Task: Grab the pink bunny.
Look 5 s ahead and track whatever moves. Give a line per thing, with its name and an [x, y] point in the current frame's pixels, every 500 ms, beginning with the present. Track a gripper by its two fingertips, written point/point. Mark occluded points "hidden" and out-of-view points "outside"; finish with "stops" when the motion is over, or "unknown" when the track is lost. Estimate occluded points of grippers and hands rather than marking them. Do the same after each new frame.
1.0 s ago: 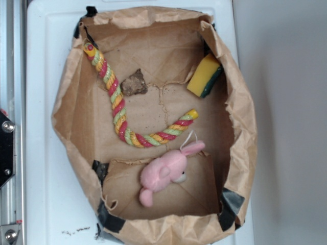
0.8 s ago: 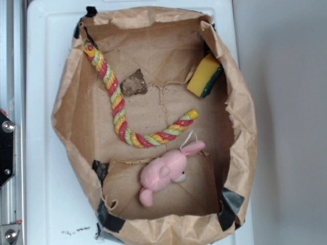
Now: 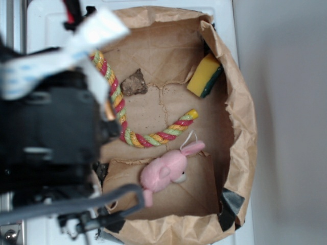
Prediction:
black robot gripper: [106, 102]/[92, 176] [156, 96]/[141, 168] [173, 100]/[156, 163] [172, 108]/[162, 169] [172, 117]/[167, 174] [170, 122]/[168, 177] [167, 127]/[165, 180] [187, 135]/[187, 189] [196, 134]/[195, 188] [194, 131]/[190, 182] [185, 125]/[180, 179]

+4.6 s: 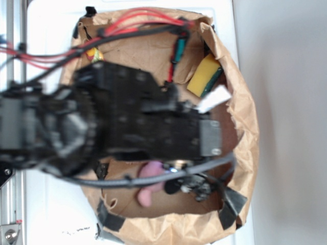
pink plush bunny: [165, 171] [165, 171] [165, 171] [165, 171] [167, 173] [170, 176] [169, 174] [169, 174] [169, 175] [167, 173] [161, 158]
black robot gripper: [194, 130]/[189, 181] [183, 123]/[178, 179] [172, 116]/[166, 176] [162, 110]/[155, 174] [165, 123]/[159, 183] [172, 142]/[167, 194] [175, 144]/[170, 198] [178, 147]/[173, 196] [179, 152]/[176, 193] [172, 156]/[175, 186] [163, 145]/[167, 172]

